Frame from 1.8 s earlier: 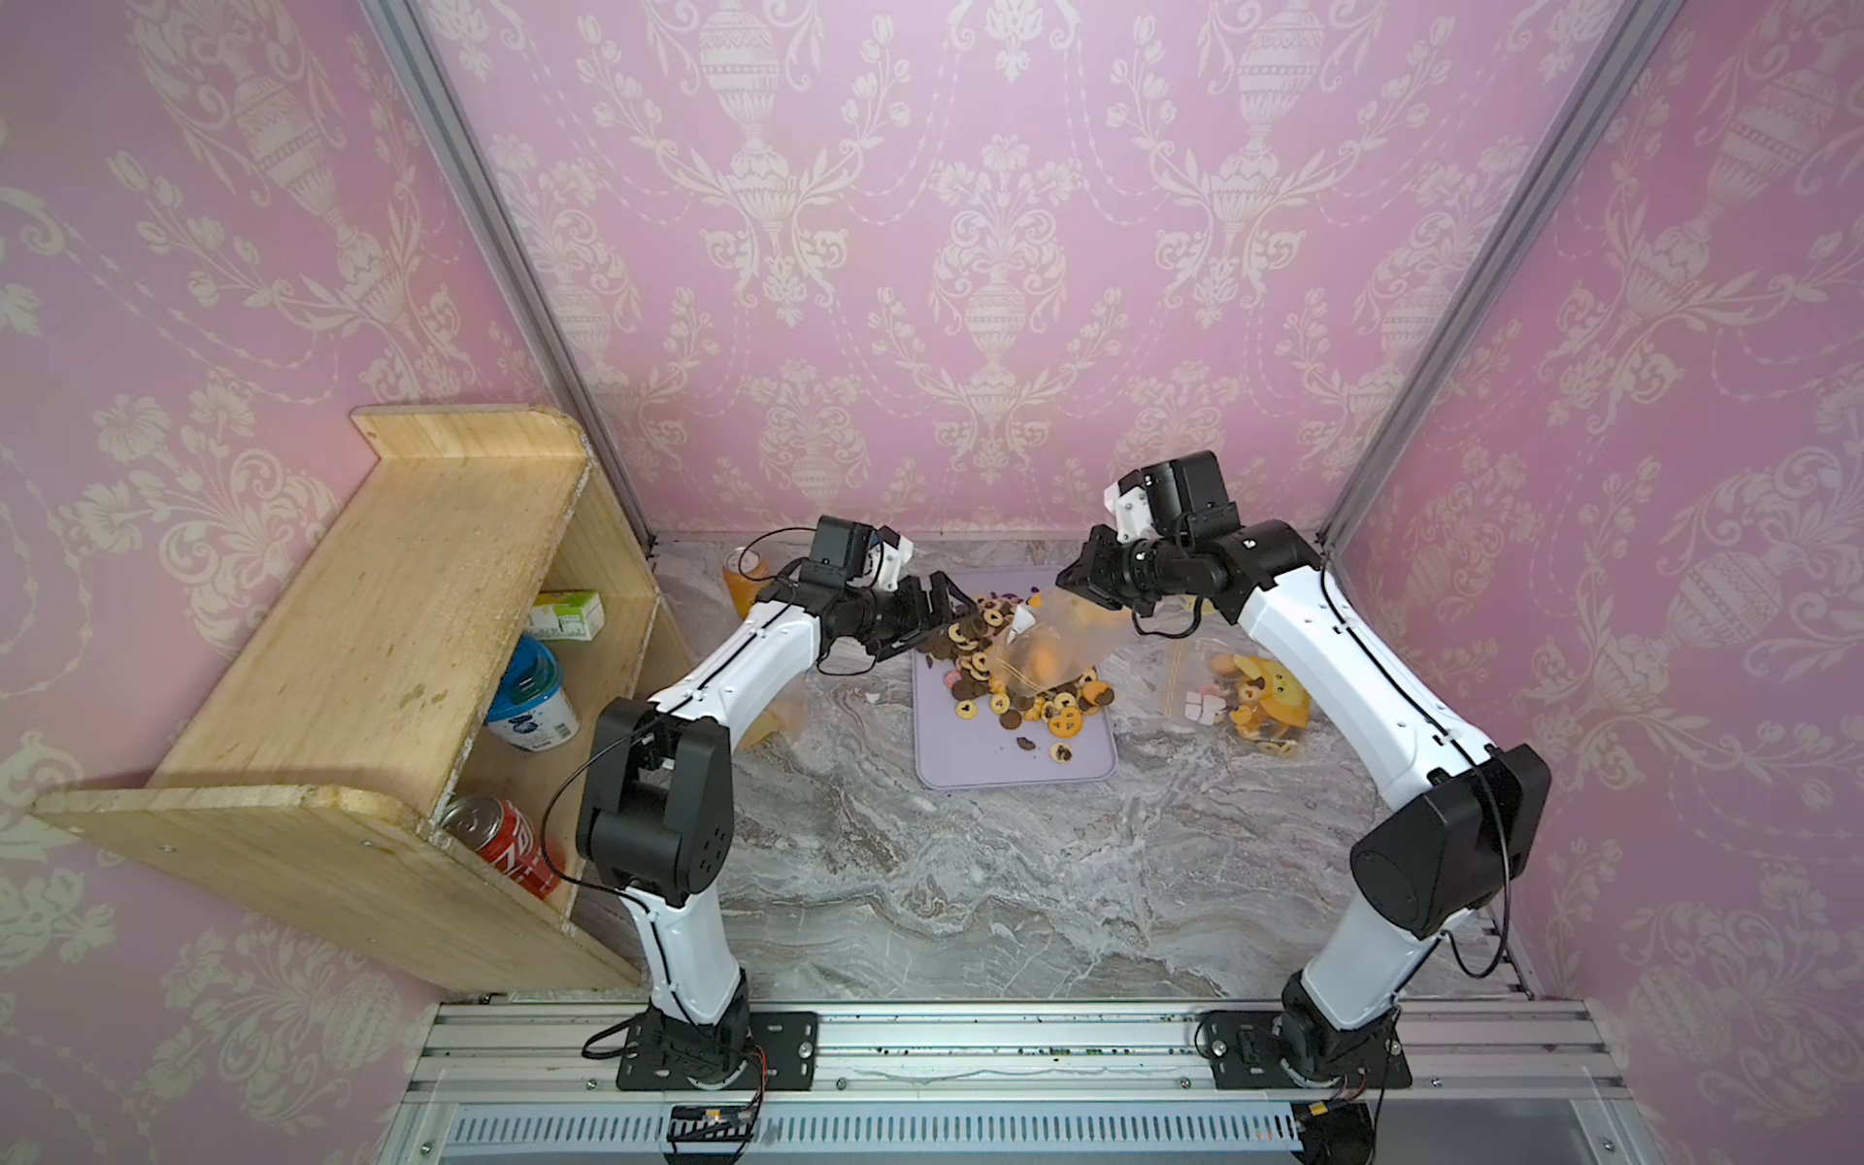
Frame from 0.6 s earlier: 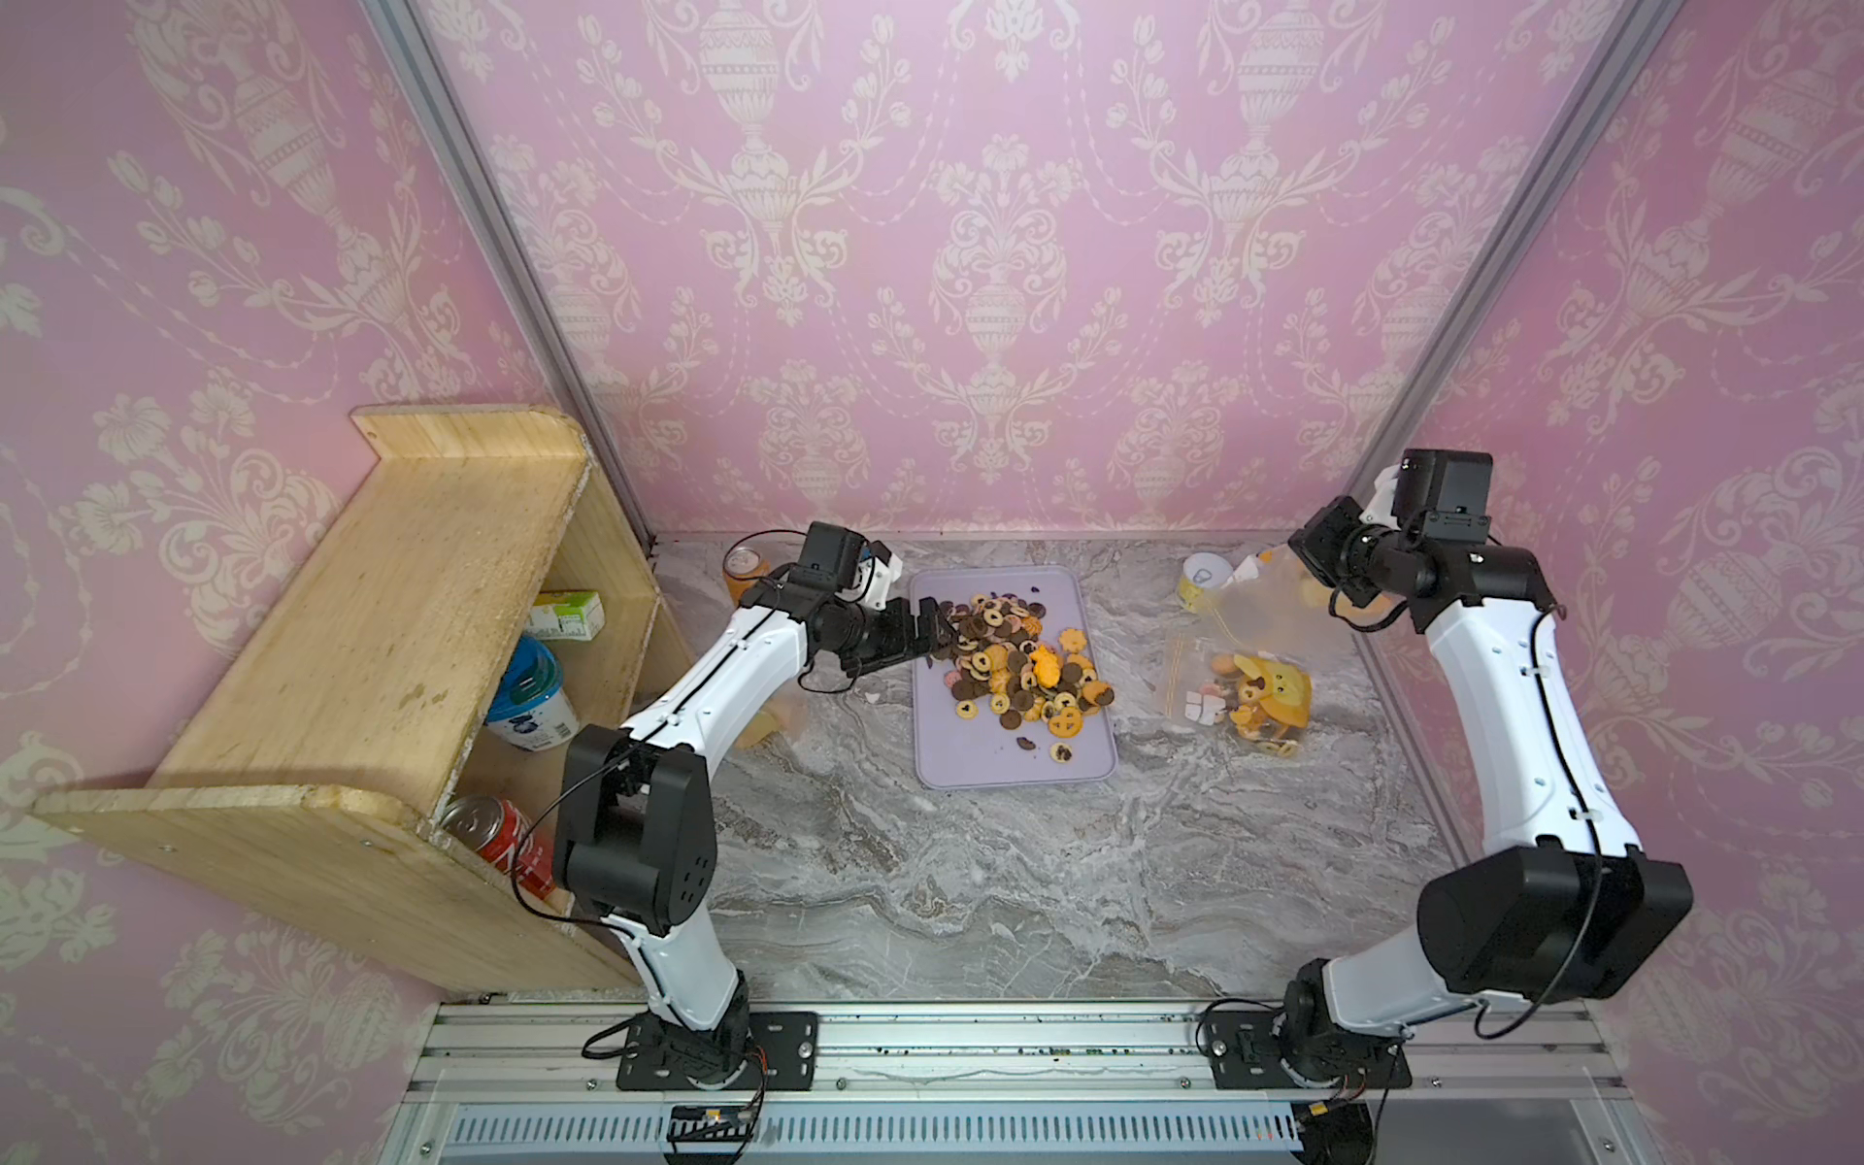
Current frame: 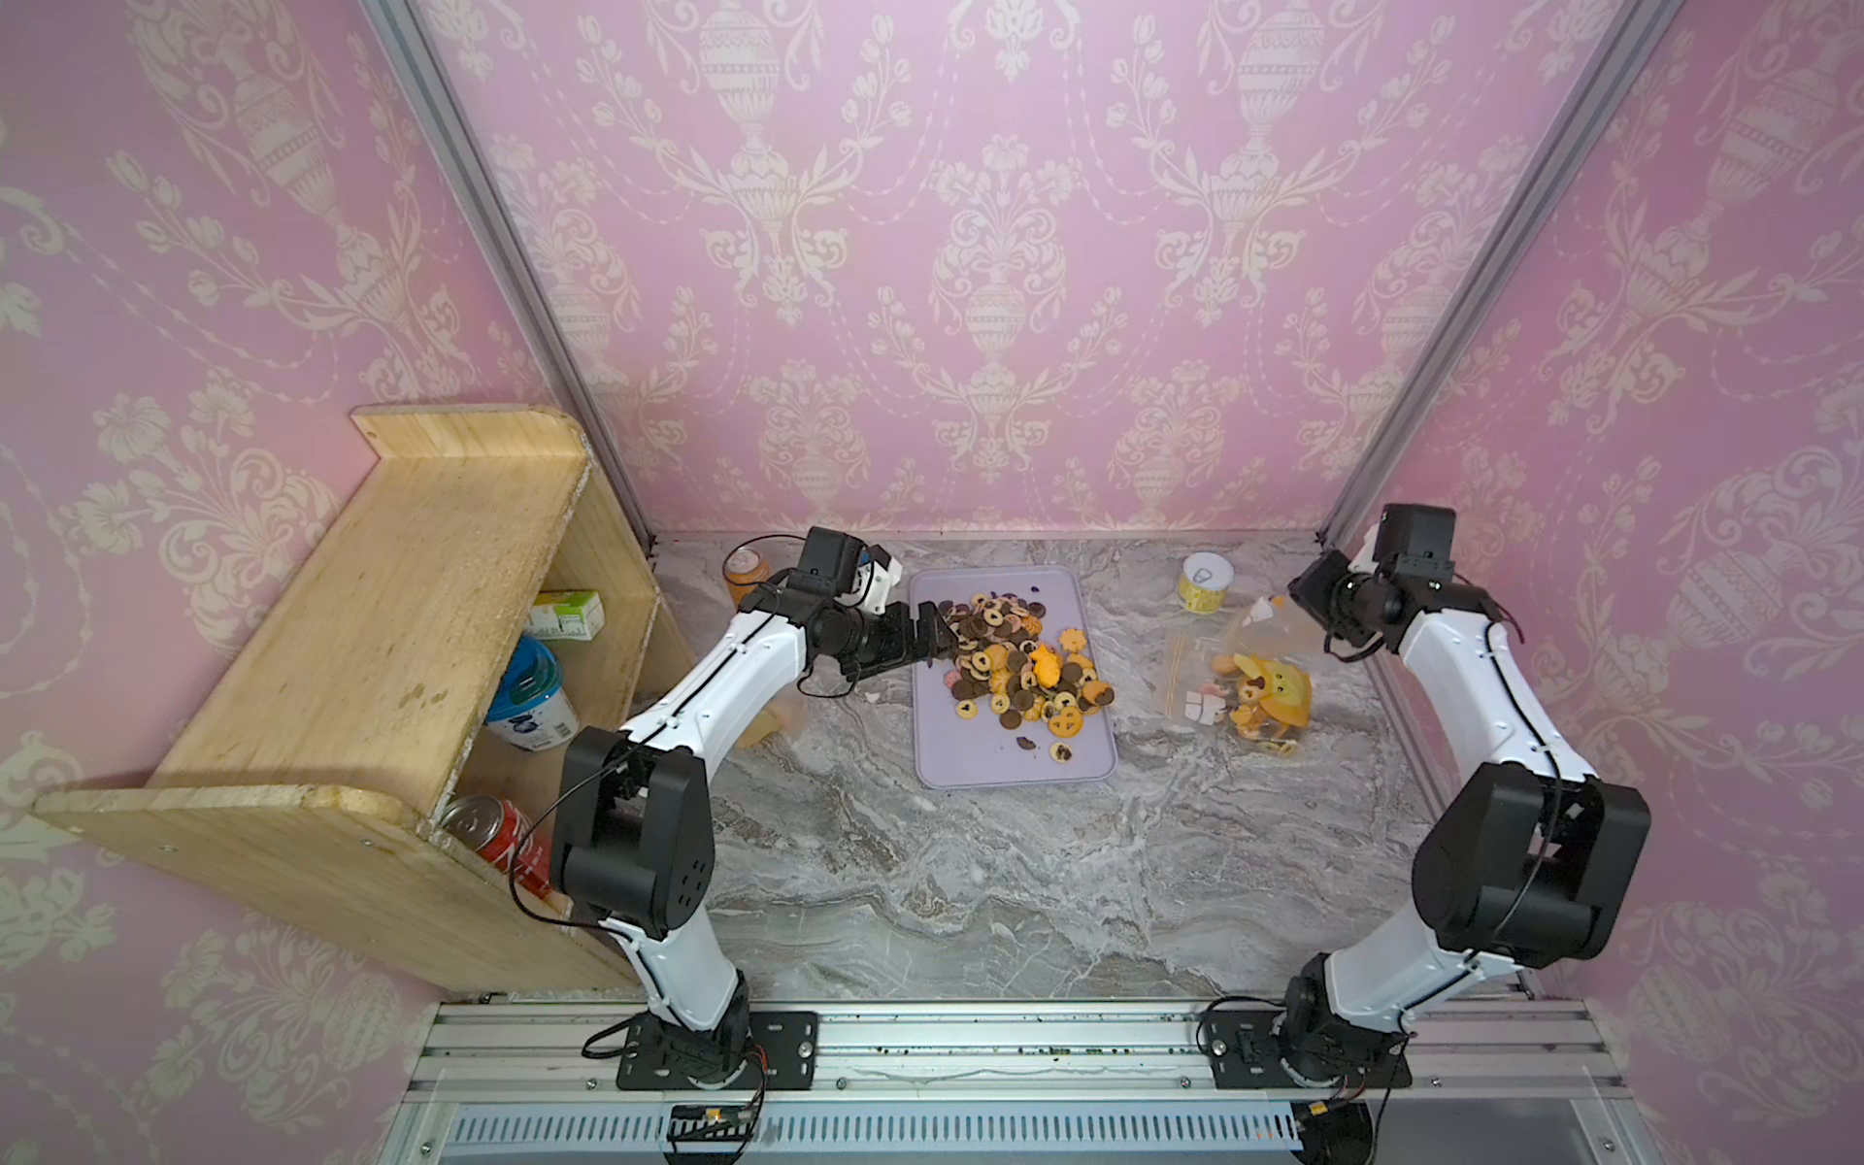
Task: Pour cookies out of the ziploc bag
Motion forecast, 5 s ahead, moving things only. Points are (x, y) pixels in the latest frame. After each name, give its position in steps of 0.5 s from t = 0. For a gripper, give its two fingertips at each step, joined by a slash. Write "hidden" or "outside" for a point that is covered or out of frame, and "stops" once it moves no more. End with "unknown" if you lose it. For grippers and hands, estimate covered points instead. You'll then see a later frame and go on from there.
clear ziploc bag of cookies: (1238, 693) (1238, 693) (1238, 693) (1238, 693) (1238, 693) (1238, 693) (1208, 695) (1153, 698) (1138, 712) (1134, 725) (1127, 725)
robot's left gripper: (900, 661)/(955, 644) (900, 660)/(956, 643) (900, 661)/(956, 643) (900, 661)/(956, 643) (902, 661)/(957, 644) (904, 661)/(958, 644) (904, 660)/(959, 643) (905, 659)/(959, 641) (909, 672)/(961, 649) (1001, 715)/(1053, 698) (1005, 712)/(1057, 691)
robot's right gripper: (1292, 582)/(1311, 599) (1214, 643)/(1274, 683) (1147, 656)/(1163, 662) (1124, 661)/(1153, 670) (1144, 669)/(1178, 672) (1164, 680)/(1173, 681) (1155, 693)/(1156, 693) (1090, 667)/(1091, 667) (1081, 695)/(1082, 695) (1103, 730)/(1103, 730) (1096, 728)/(1123, 733)

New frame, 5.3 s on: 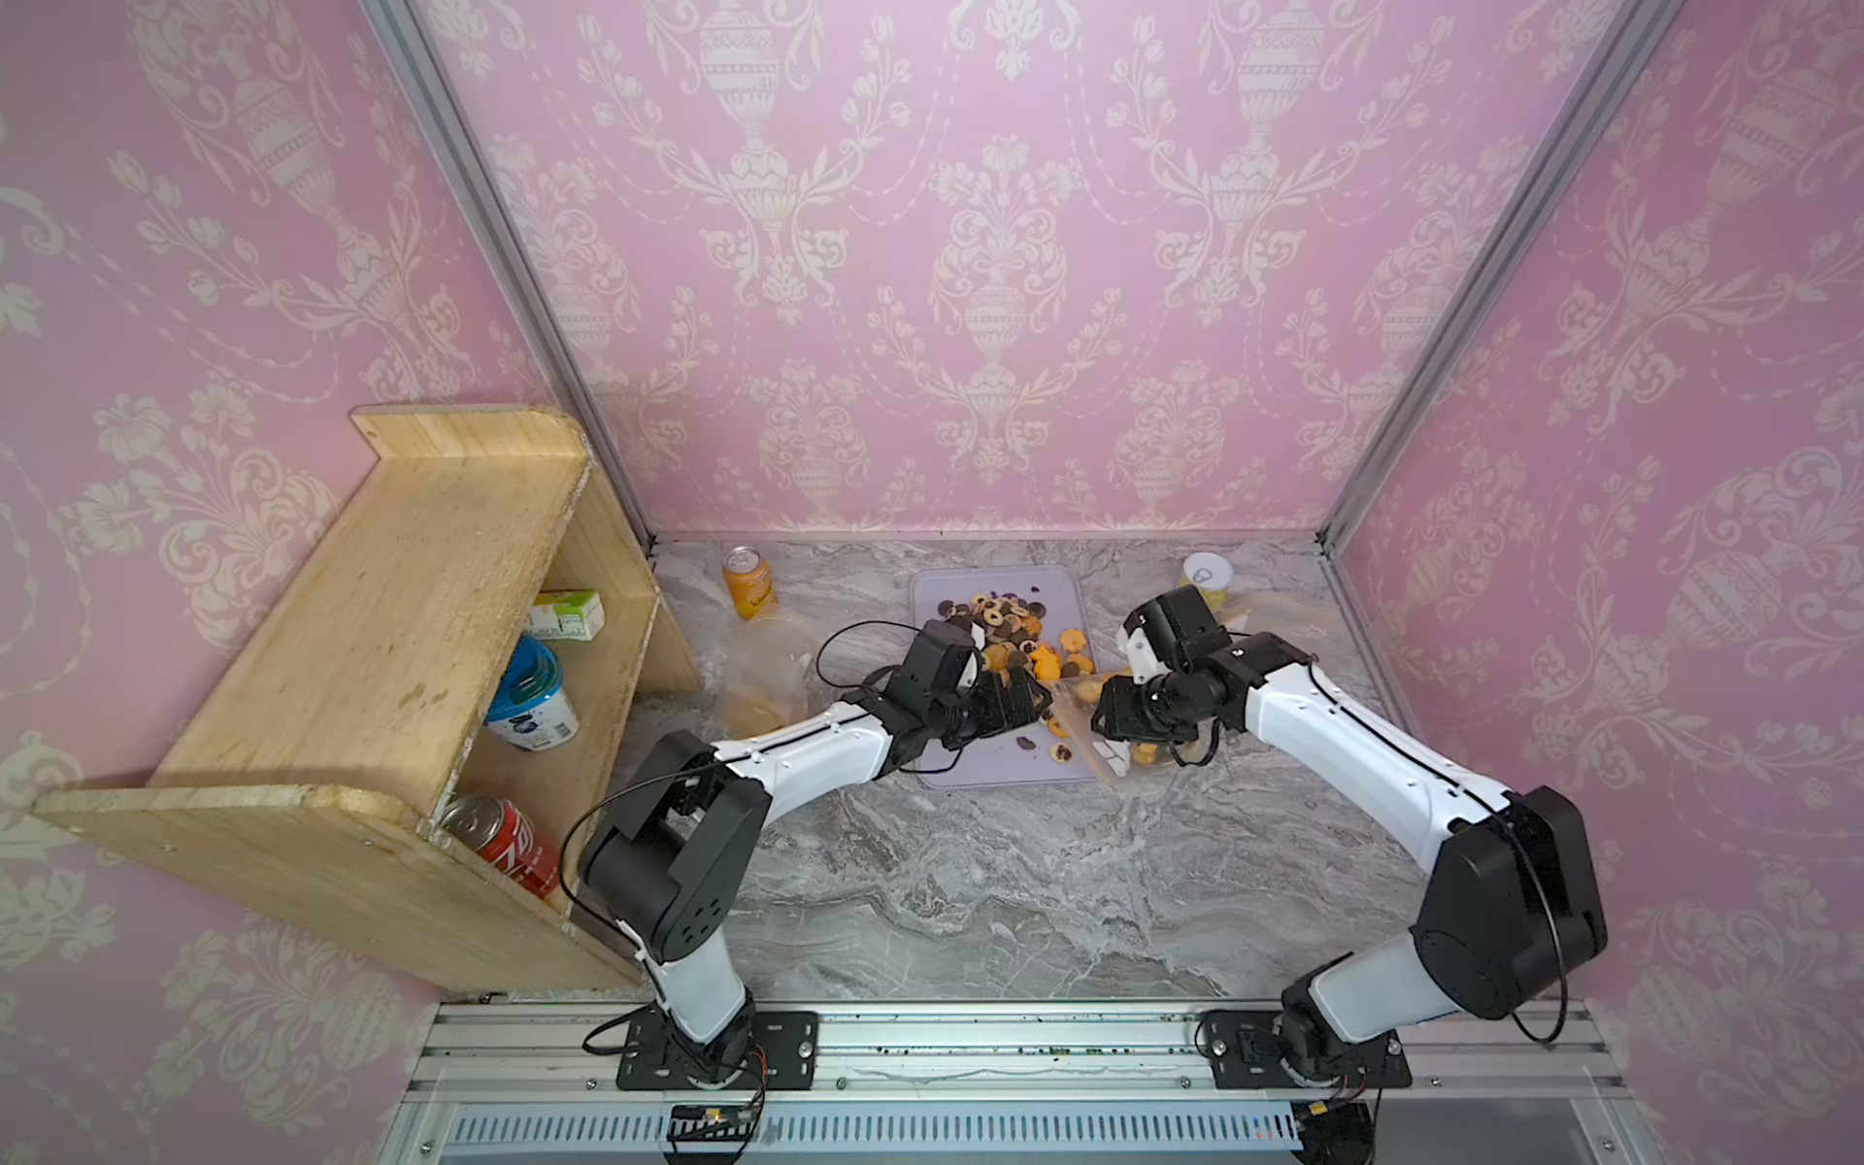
clear ziploc bag of cookies: (1127, 725) (1132, 728) (1131, 728) (1130, 728) (1130, 729) (1130, 734) (1130, 734) (1130, 734) (1142, 725) (1153, 711) (1162, 708)
robot's left gripper: (995, 720)/(1049, 700) (992, 719)/(1046, 698) (973, 706)/(1019, 686) (979, 707)/(1019, 690) (987, 711)/(1025, 693) (1001, 719)/(1026, 706) (1043, 744)/(1061, 733) (1066, 733)/(1071, 730) (1090, 711)/(1091, 710) (1124, 671)/(1124, 670) (1147, 664)/(1148, 663)
robot's right gripper: (1093, 725)/(1124, 728) (1074, 734)/(1105, 731) (1068, 734)/(1096, 732) (1074, 732)/(1093, 730) (1066, 740)/(1083, 737) (1072, 742)/(1073, 742) (1069, 742)/(1070, 742) (1077, 747)/(1078, 747) (1107, 727)/(1108, 727) (1142, 688)/(1143, 688) (1168, 681)/(1169, 681)

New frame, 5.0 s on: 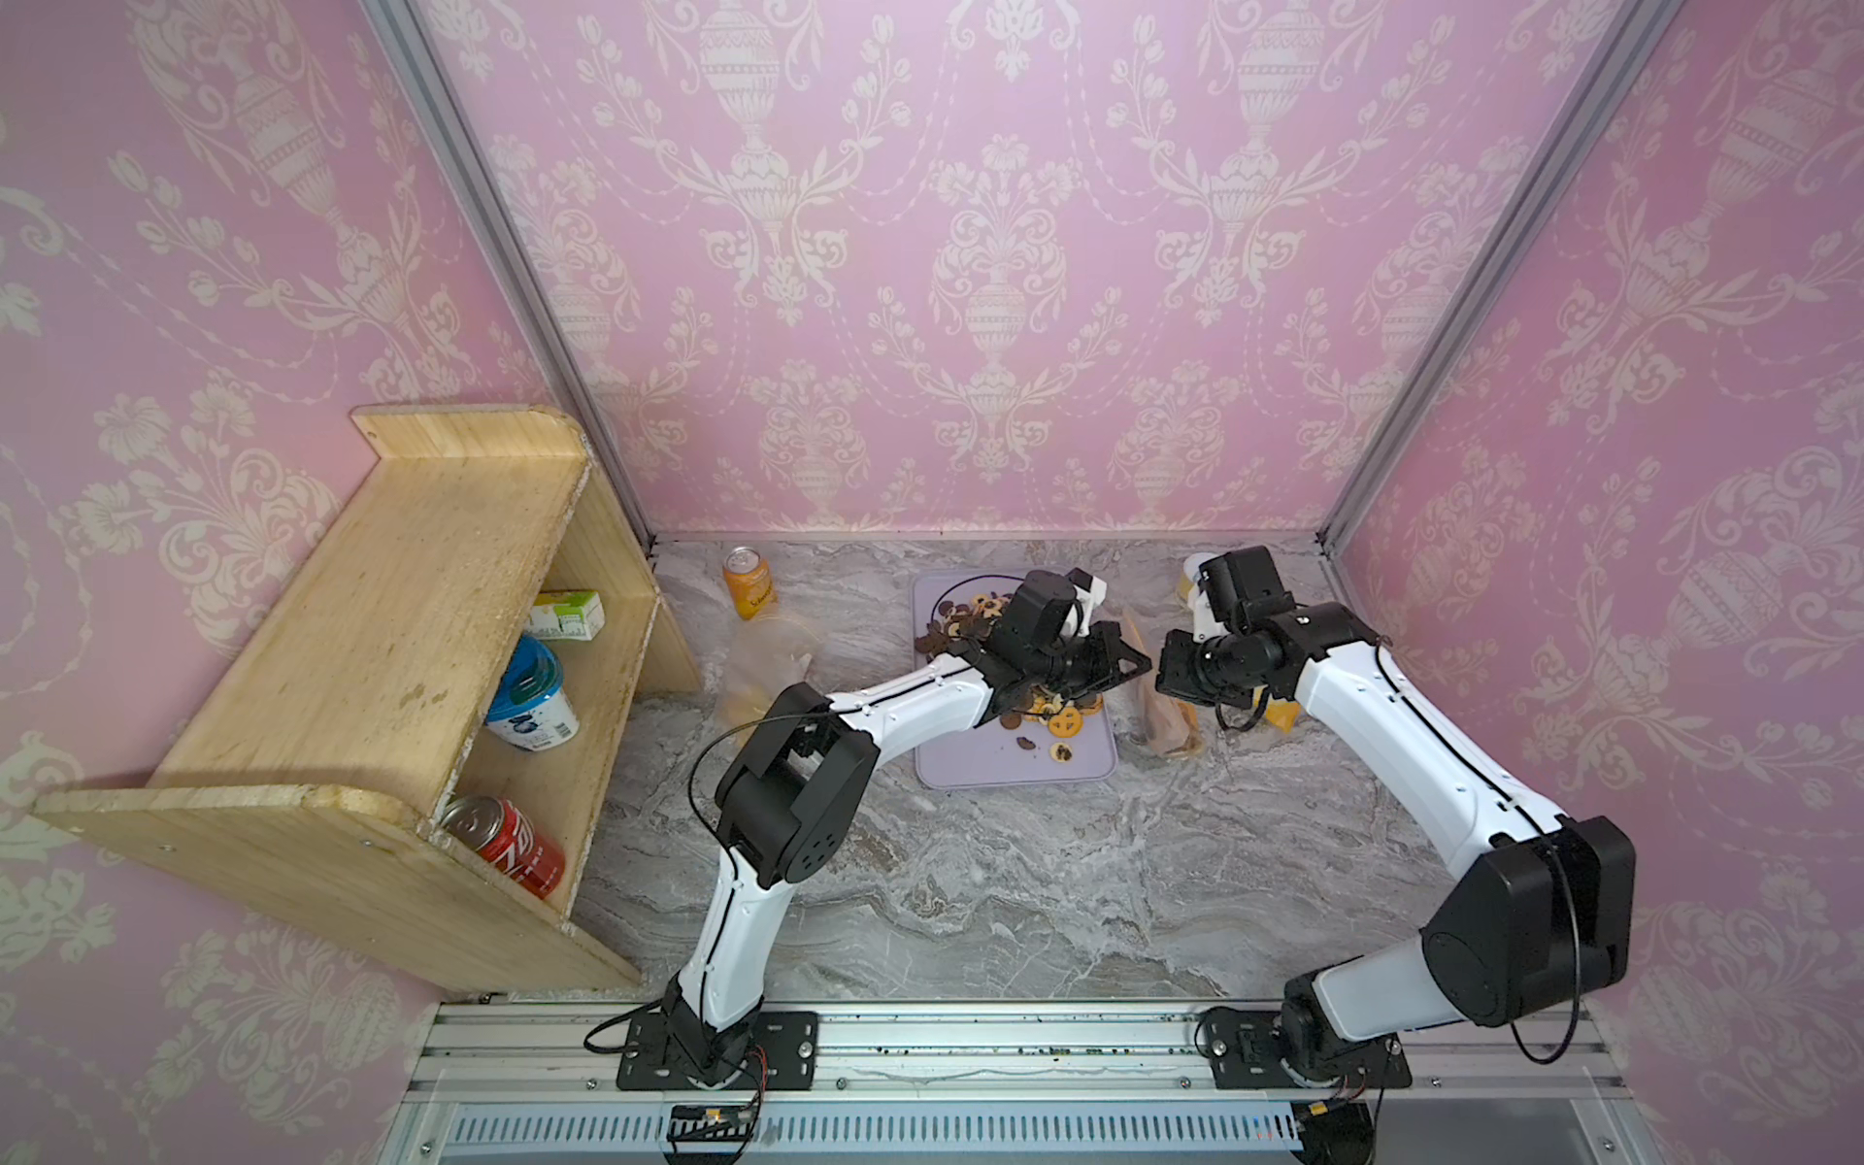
clear ziploc bag of cookies: (1162, 708) (1165, 708) (1162, 705) (1140, 712) (1126, 723) (1126, 728) (1131, 732) (1138, 736) (1148, 749) (1153, 783) (1115, 772)
robot's left gripper: (1147, 664)/(1148, 663) (1154, 677)/(1155, 677) (1132, 703)/(1132, 703) (1075, 707)/(1076, 707) (1004, 754)/(1035, 760) (1031, 717)/(1087, 731) (1091, 752)/(1132, 767) (1140, 758)/(1141, 758) (1197, 724)/(1198, 724) (1144, 760)/(1146, 760) (1060, 740)/(1061, 740)
robot's right gripper: (1168, 681)/(1169, 681) (1189, 681)/(1190, 681) (1213, 679)/(1214, 679) (1201, 687)/(1202, 687) (1163, 695)/(1236, 715) (1179, 741)/(1253, 765) (1207, 754)/(1284, 783) (1233, 768)/(1312, 804) (1256, 770)/(1339, 808) (1252, 762)/(1336, 796) (1172, 784)/(1237, 816)

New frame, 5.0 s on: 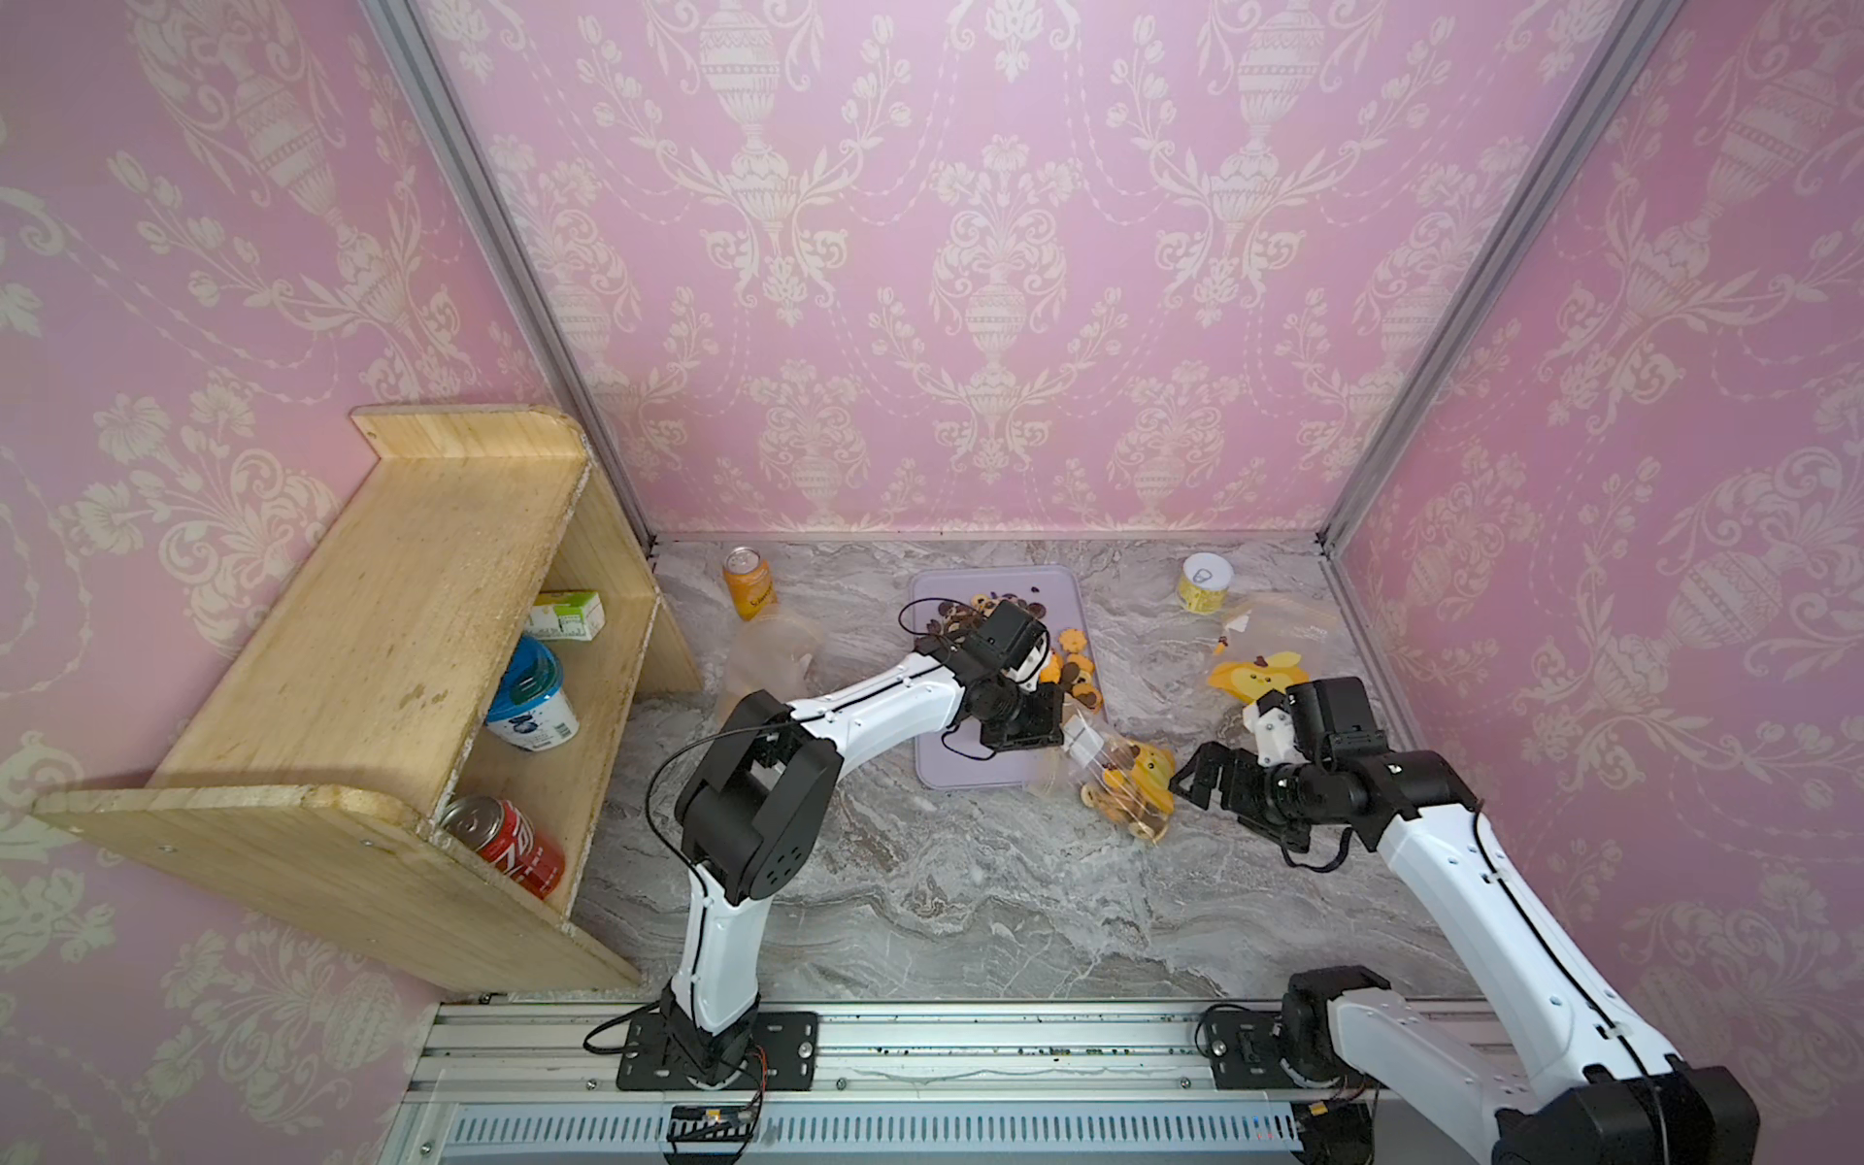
clear ziploc bag of cookies: (1115, 772) (1113, 769) (1098, 757) (1101, 754) (1107, 766) (1098, 760) (1098, 758) (1096, 757) (1090, 749) (1095, 729) (1101, 728)
robot's left gripper: (1060, 740)/(1061, 740) (1065, 735)/(1066, 734) (1058, 730)/(1059, 730) (1057, 722)/(1058, 722) (1057, 719)/(1058, 719) (1058, 720)/(1059, 719) (1059, 720)/(1060, 720) (1060, 720)/(1061, 719) (1063, 717)/(1064, 717) (1084, 691)/(1085, 691) (1083, 695)/(1084, 695)
robot's right gripper: (1172, 784)/(1237, 816) (1117, 806)/(1175, 835) (1072, 778)/(1120, 805) (1086, 783)/(1132, 807) (1062, 707)/(1097, 732) (1115, 786)/(1153, 804) (1109, 829)/(1136, 842) (1104, 829)/(1115, 834) (1105, 810)/(1106, 810) (1139, 745)/(1140, 746) (1139, 729)/(1143, 732)

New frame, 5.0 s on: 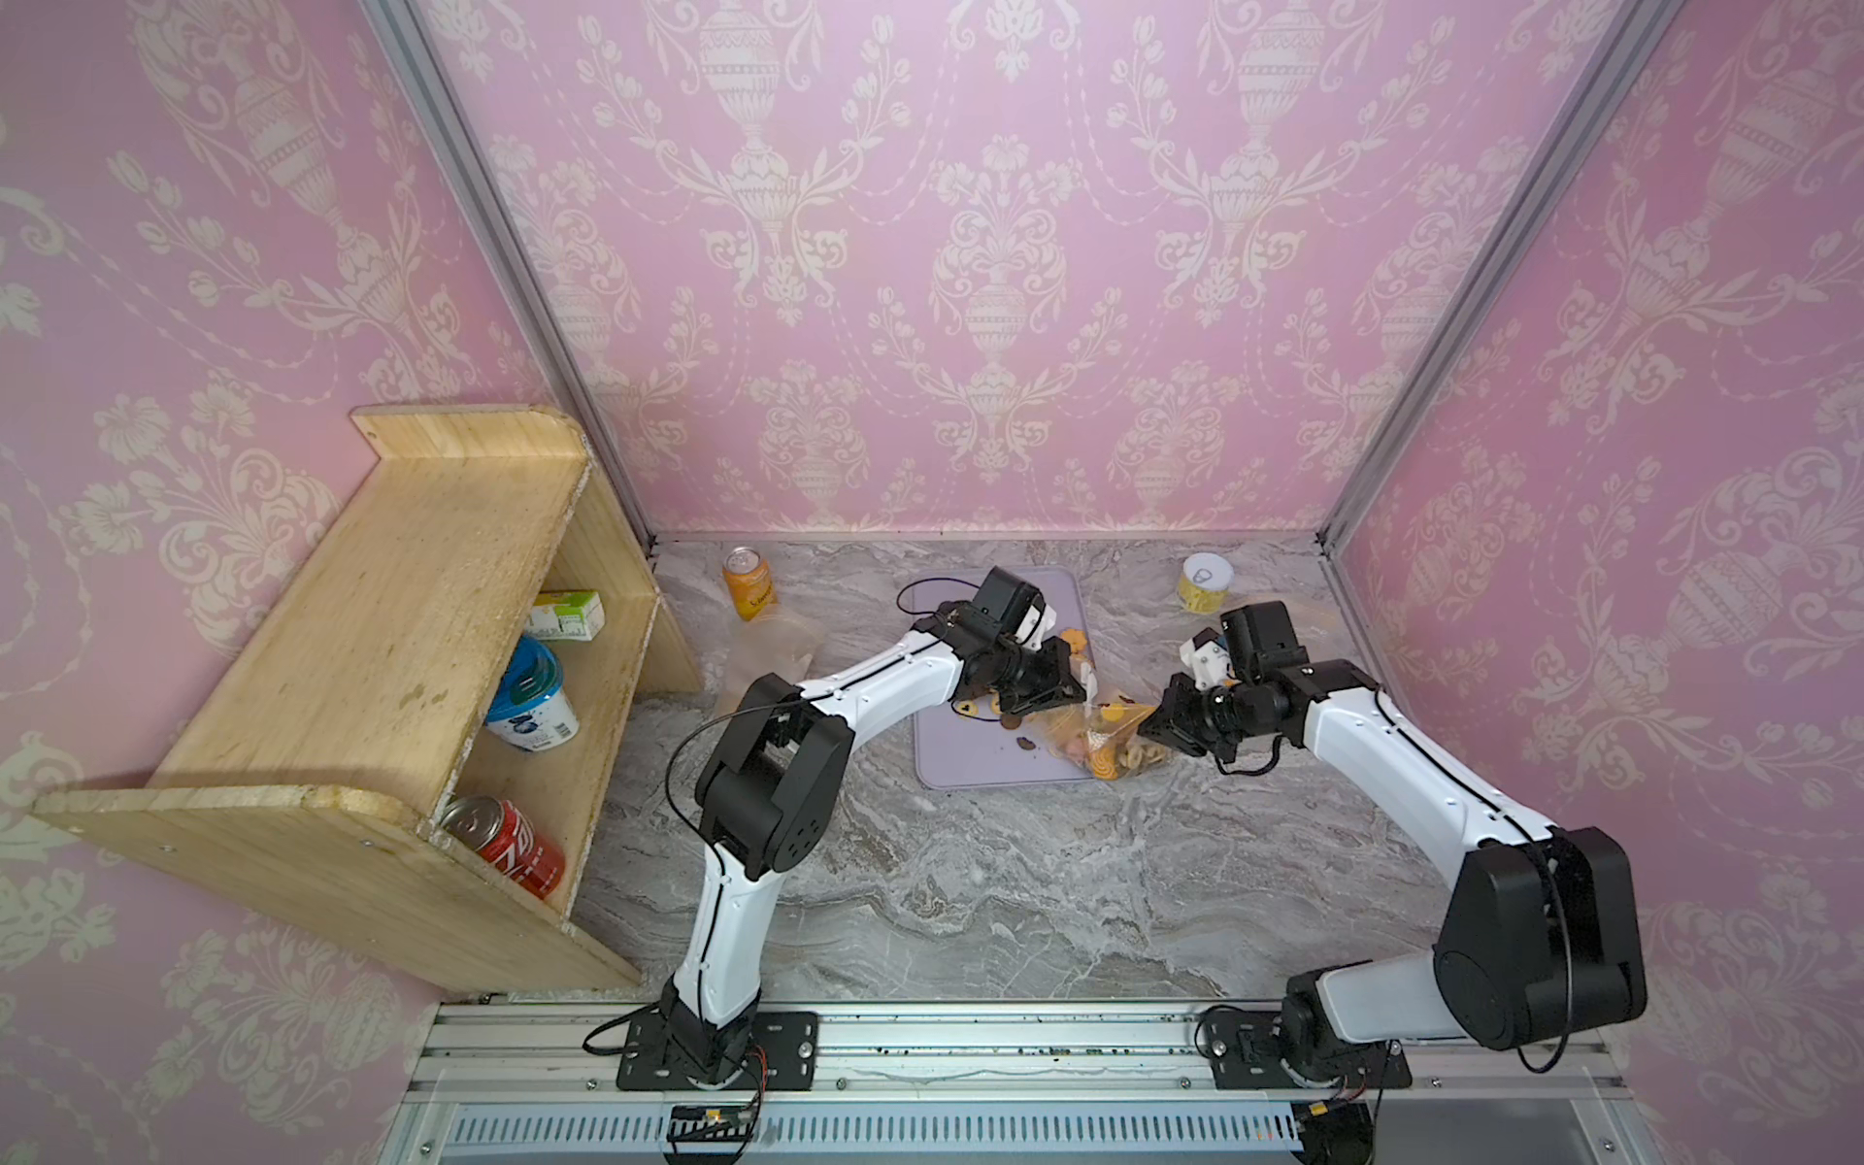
clear ziploc bag of cookies: (1101, 728) (1102, 726) (1094, 726) (1091, 716) (1088, 707) (1078, 701) (1060, 699) (1060, 694) (1060, 690) (1056, 690) (1042, 690)
robot's left gripper: (1083, 696)/(1084, 695) (1085, 696)/(1086, 695) (1085, 696)/(1087, 695) (1090, 693)/(1091, 692) (1078, 680)/(1079, 679) (1049, 676)/(1050, 675) (1028, 676)/(1029, 676) (1028, 678)/(1029, 677) (1030, 675)/(1031, 674) (1030, 678)/(1031, 677) (1015, 669)/(1015, 668)
robot's right gripper: (1139, 729)/(1143, 731) (1137, 720)/(1146, 725) (1133, 738)/(1156, 751) (1148, 729)/(1148, 730) (1147, 668)/(1147, 669) (1103, 682)/(1104, 683) (1078, 664)/(1079, 665) (1078, 653)/(1079, 654) stops

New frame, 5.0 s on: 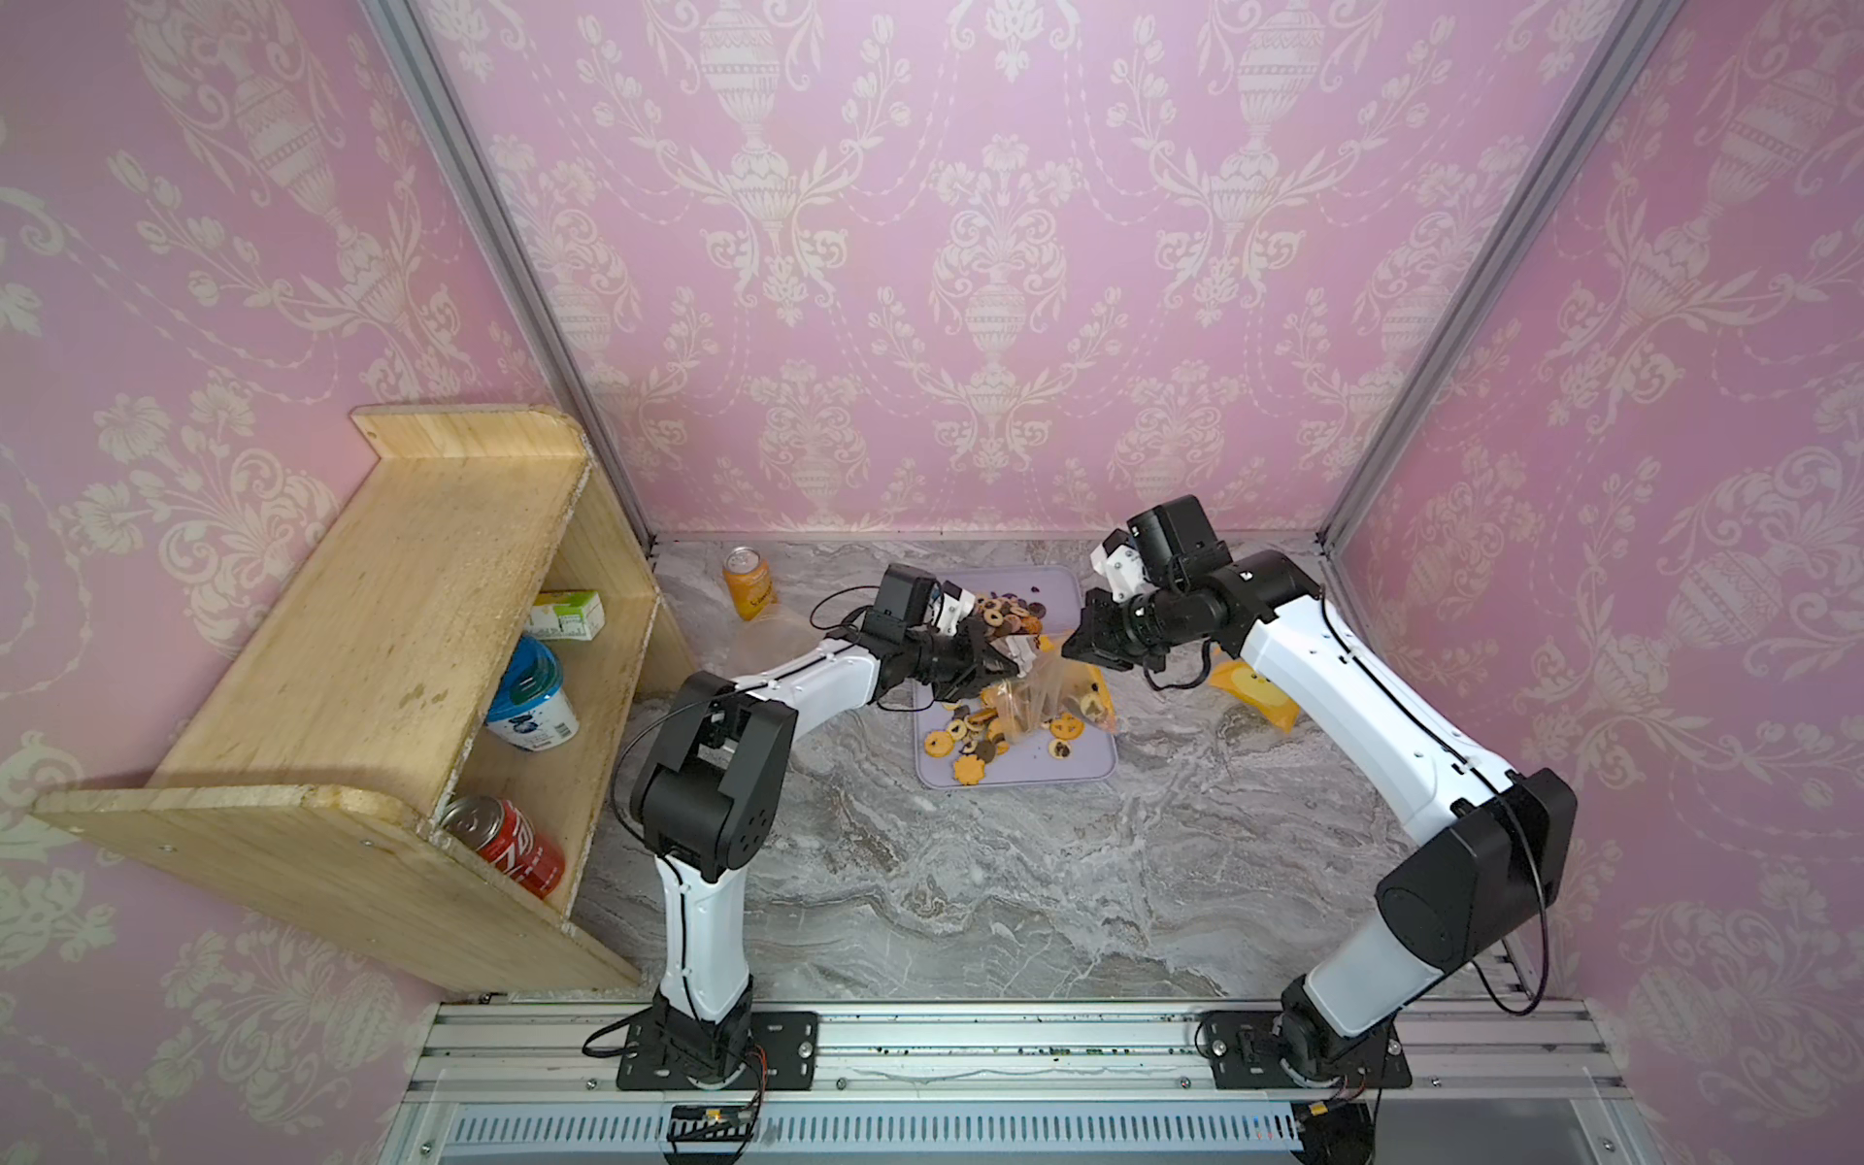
robot's left gripper: (1015, 669)/(1016, 669) (1005, 665)/(1006, 664) (996, 683)/(1008, 671) (940, 700)/(989, 671) (942, 741)/(1000, 721) (996, 752)/(1064, 756) (1054, 745)/(1114, 760) (1080, 734)/(1121, 745) (1083, 719)/(1087, 720) (1036, 705)/(1038, 705) (1042, 684)/(1044, 683)
robot's right gripper: (1065, 650)/(1066, 650) (1062, 654)/(1063, 655) (1043, 659)/(1044, 659) (1038, 679)/(1039, 679) (1029, 697)/(1052, 702) (1105, 706)/(1173, 727) (1182, 737)/(1252, 772) (1204, 754)/(1272, 797) (1202, 764)/(1268, 808) (1162, 758)/(1215, 791) (1099, 735)/(1145, 757)

